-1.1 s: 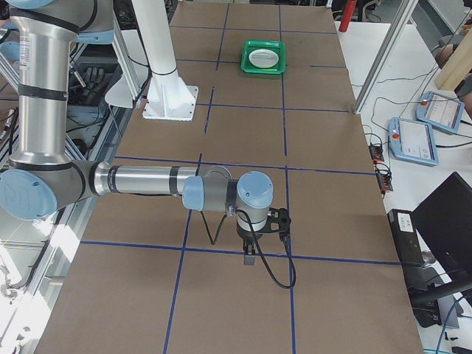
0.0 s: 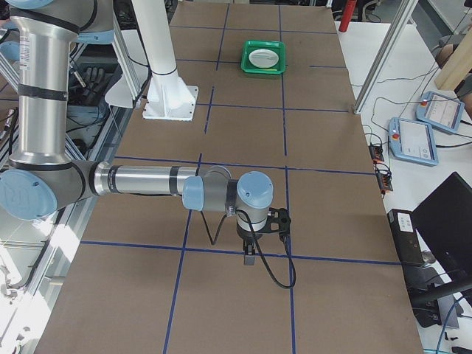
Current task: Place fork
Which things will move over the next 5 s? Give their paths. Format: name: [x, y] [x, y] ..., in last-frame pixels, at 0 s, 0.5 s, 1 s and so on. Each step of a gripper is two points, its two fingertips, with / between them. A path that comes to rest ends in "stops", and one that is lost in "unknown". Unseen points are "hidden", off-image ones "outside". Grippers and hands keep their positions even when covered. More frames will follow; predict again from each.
small pale plastic fork: [263, 59] [263, 59] [263, 59] [263, 59] [263, 59] [262, 57] [261, 52] [259, 48] [260, 44] stops
robot's left gripper: outside/[265, 5] [263, 25]/[262, 31] [260, 49]/[259, 56] [259, 55]/[258, 61] [260, 57]/[259, 63] [259, 59]/[259, 62] [260, 58]/[259, 60] [256, 51]/[256, 52] [258, 44]/[258, 45] stops

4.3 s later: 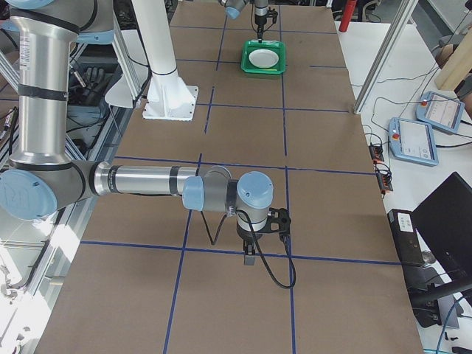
robot's left gripper: [259, 44]/[258, 46] [259, 46]/[259, 48] [259, 47]/[259, 48] [259, 47]/[259, 49] [261, 42]/[260, 48] [274, 20]/[271, 27] outside/[274, 5] outside outside/[258, 0] stops

